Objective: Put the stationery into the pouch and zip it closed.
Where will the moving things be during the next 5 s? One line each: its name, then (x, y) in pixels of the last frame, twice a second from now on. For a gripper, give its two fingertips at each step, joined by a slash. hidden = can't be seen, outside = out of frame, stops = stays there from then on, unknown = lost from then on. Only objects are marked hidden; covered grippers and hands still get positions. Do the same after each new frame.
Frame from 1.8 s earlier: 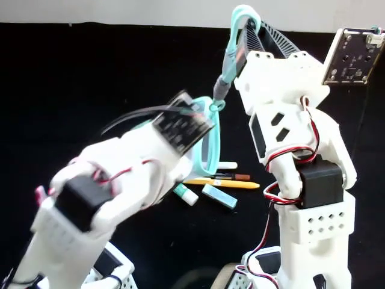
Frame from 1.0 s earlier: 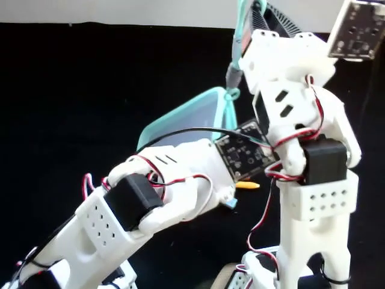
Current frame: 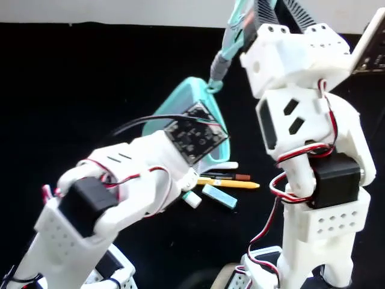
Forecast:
teal mesh zipper pouch: (183, 137) (183, 141) (180, 140) (175, 139) (167, 138) (149, 119) (137, 125) (124, 131) (116, 147) (118, 161) (131, 160)
white pen: (198, 166) (198, 166) (198, 166) (199, 166) (205, 165) (211, 165) stops
left gripper: (199, 161)/(176, 135) (203, 142)/(172, 123) (205, 128)/(172, 113) (190, 136)/(157, 122) (157, 134)/(126, 122) (117, 120)/(96, 117) (110, 127)/(95, 124) (104, 134)/(94, 130) (99, 151)/(92, 146) (104, 159)/(98, 153) (116, 161)/(111, 156)
right gripper: (259, 0)/(267, 0) (249, 0)/(258, 0) (246, 0)/(254, 0) (252, 0)/(260, 0) (264, 0)/(273, 0) (278, 0)/(286, 0) (263, 33)/(272, 32) (249, 65)/(257, 64) (250, 68)/(259, 66) (248, 66)/(256, 64) (242, 37)/(250, 36)

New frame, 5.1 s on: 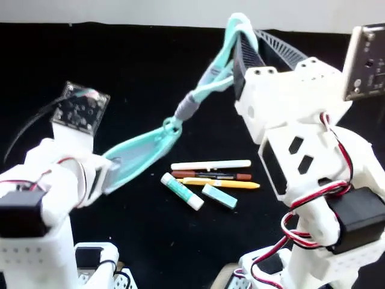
teal mesh zipper pouch: (134, 160) (129, 156) (118, 161) (94, 160) (85, 153) (97, 157) (102, 154) (113, 148) (123, 137) (131, 126) (137, 117)
left gripper: (119, 161)/(114, 157) (111, 154)/(106, 150) (107, 147)/(102, 143) (85, 137)/(80, 135) (58, 142)/(52, 139) (65, 145)/(59, 142) (69, 136)/(63, 134) (84, 125)/(78, 122) (92, 114)/(86, 112) (96, 104)/(91, 102) (99, 96)/(94, 94)
right gripper: (241, 30)/(249, 28) (228, 23)/(237, 20) (221, 35)/(229, 32) (214, 39)/(222, 36) (212, 38)/(220, 36) (237, 76)/(244, 74) (231, 129)/(240, 127) (229, 152)/(252, 148) (232, 163)/(258, 157) (235, 172)/(261, 166) (234, 183)/(259, 175)

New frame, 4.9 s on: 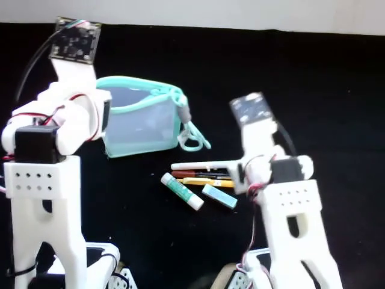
light blue eraser: (220, 196) (220, 196) (222, 188) (225, 173) (229, 159) (196, 93) (150, 61) (110, 81) hidden (144, 146) (143, 145)
left gripper: (100, 96)/(94, 94) (96, 97)/(91, 94) (94, 97)/(89, 95) (94, 98)/(89, 96) (94, 99)/(88, 96) (93, 100)/(88, 98) (93, 101)/(88, 99) (93, 101)/(88, 99) (95, 102)/(89, 100) (94, 102)/(89, 99) (92, 98)/(87, 96)
right gripper: (237, 179)/(263, 172) (220, 196)/(239, 184) (217, 195)/(231, 183) (222, 181)/(234, 173) (227, 167)/(237, 163) (191, 99)/(205, 96) (143, 65)/(159, 63) (104, 86)/(119, 83) (106, 105)/(130, 94) (140, 88)/(173, 75) (165, 102)/(196, 89)

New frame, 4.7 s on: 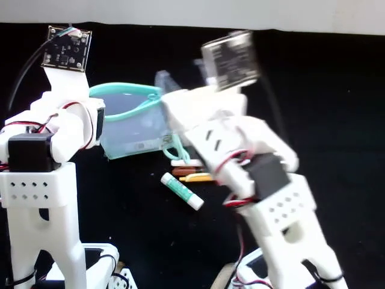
green and white glue stick: (182, 191) hidden hidden hidden hidden (174, 187) (170, 155) (152, 130) (136, 107) (127, 91) (117, 76)
left gripper: (93, 101)/(88, 99) (92, 96)/(86, 94) (90, 91)/(85, 89) (90, 88)/(84, 85) stops
right gripper: (161, 73)/(197, 61) (167, 121)/(195, 108) (173, 170)/(194, 155) (176, 197)/(190, 183) (172, 194)/(185, 183) (169, 191)/(179, 182) (161, 158)/(174, 152) (144, 133)/(158, 126) (128, 111)/(143, 102) (117, 95)/(134, 85) (105, 79)/(126, 68)

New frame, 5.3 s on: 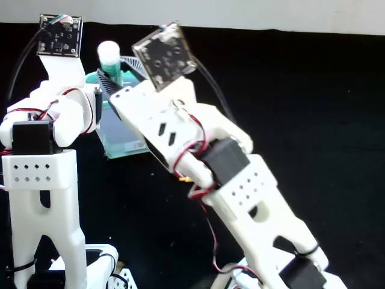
teal mesh zipper pouch: (131, 114) (131, 114) (131, 114) (131, 114) (130, 113) (129, 113) (126, 112) (123, 111) stops
green and white glue stick: (111, 66) (120, 90) (129, 114) (136, 134) (135, 133) (135, 132) (133, 131) stops
yellow pen: (220, 177) (220, 177) (220, 177) (220, 177) (220, 177) (220, 177) (220, 177) (220, 178) hidden (210, 135) (177, 71)
brown and black marker: hidden hidden hidden (212, 170) (212, 170) (212, 170) (212, 170) (212, 170) hidden (209, 121) (184, 56)
left gripper: (90, 88)/(84, 85) (90, 88)/(84, 85) (90, 88)/(85, 85) (90, 88)/(84, 85) (87, 88)/(82, 85) (85, 87)/(79, 85) (80, 87)/(75, 85) (76, 87)/(70, 84) stops
right gripper: (98, 69)/(120, 58) (108, 66)/(137, 55) (118, 64)/(154, 52) (132, 71)/(170, 58) (160, 121)/(186, 104) (189, 170)/(202, 149) (201, 186)/(206, 167) (200, 180)/(203, 166) (200, 161)/(208, 151) (192, 116)/(205, 107) (169, 35)/(186, 31)

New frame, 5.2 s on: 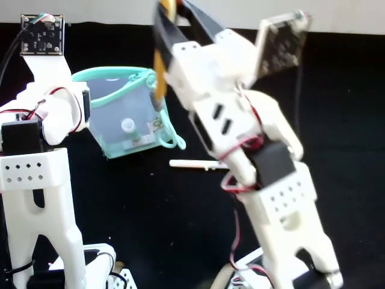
teal mesh zipper pouch: (123, 111) (125, 112) (128, 113) (125, 112) (123, 111) (119, 110) (115, 109) (110, 108) (107, 107) (111, 106) (121, 108)
light blue eraser: (139, 141) (140, 142) (140, 143) (140, 142) (139, 141) (137, 140) (135, 139) (132, 138) (130, 136) (131, 136) (135, 139)
green and white glue stick: (131, 131) (133, 131) (134, 132) (133, 131) (131, 131) (128, 129) (126, 127) (123, 126) (121, 125) (123, 125) (128, 127)
yellow pen: (164, 45) (134, 58) (105, 71) (111, 103) (117, 135) (114, 135) (112, 134) (109, 133) (107, 133) (108, 132) (113, 133)
brown and black marker: (174, 30) (142, 40) (109, 49) hidden hidden hidden hidden (119, 116) (117, 115) (120, 115) (129, 117)
left gripper: (76, 87)/(70, 84) (79, 87)/(74, 84) (83, 87)/(78, 84) (79, 87)/(74, 84) (75, 87)/(70, 84) (68, 86)/(63, 84) (61, 86)/(55, 84) (54, 86)/(48, 84) (49, 86)/(43, 84) (55, 84)/(50, 82) (72, 82)/(67, 80)
right gripper: (159, 2)/(178, 0) (125, 20)/(144, 16) (91, 39)/(110, 33) (106, 50)/(135, 40) (122, 61)/(160, 48) (155, 102)/(183, 87) (188, 144)/(206, 125) (207, 170)/(217, 149) (203, 170)/(208, 153) (203, 148)/(207, 141) (212, 104)/(222, 101)

